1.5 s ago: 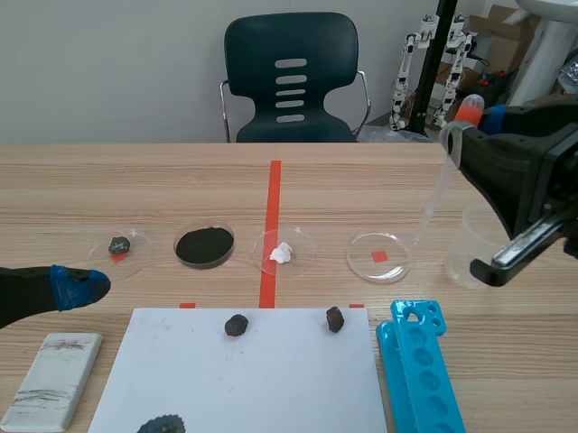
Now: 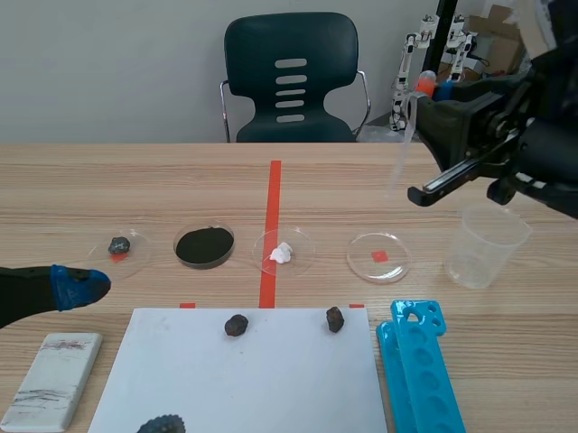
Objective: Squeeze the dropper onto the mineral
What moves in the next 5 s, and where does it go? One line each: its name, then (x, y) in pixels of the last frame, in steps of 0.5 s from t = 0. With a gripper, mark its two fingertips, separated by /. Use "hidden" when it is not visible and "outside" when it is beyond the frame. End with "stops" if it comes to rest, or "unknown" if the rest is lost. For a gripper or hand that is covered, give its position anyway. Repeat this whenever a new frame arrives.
clear plastic dropper with red band: (410, 127) (370, 143) (330, 160) (290, 176) (276, 183) stops
robot's right gripper: (413, 105)/(419, 101) (343, 112)/(349, 110) (305, 146)/(310, 144) (286, 157)/(290, 155) (268, 165)/(273, 162) (275, 161)/(280, 158) stops

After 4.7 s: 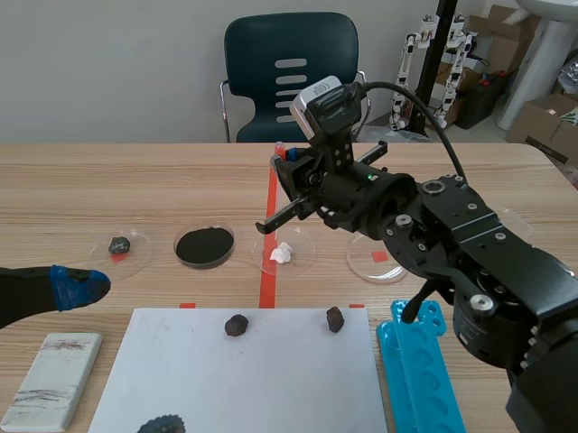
clear plastic dropper with red band: (279, 182) (279, 183) (279, 183) (280, 177) (286, 147) (326, 170) (357, 172) (369, 172) stops
robot's right gripper: (277, 161)/(279, 160) (278, 162)/(279, 161) (278, 162)/(279, 161) (279, 166)/(280, 165) (276, 121)/(278, 120) (327, 147)/(329, 145) (366, 141)/(369, 139) (372, 139)/(374, 138) stops

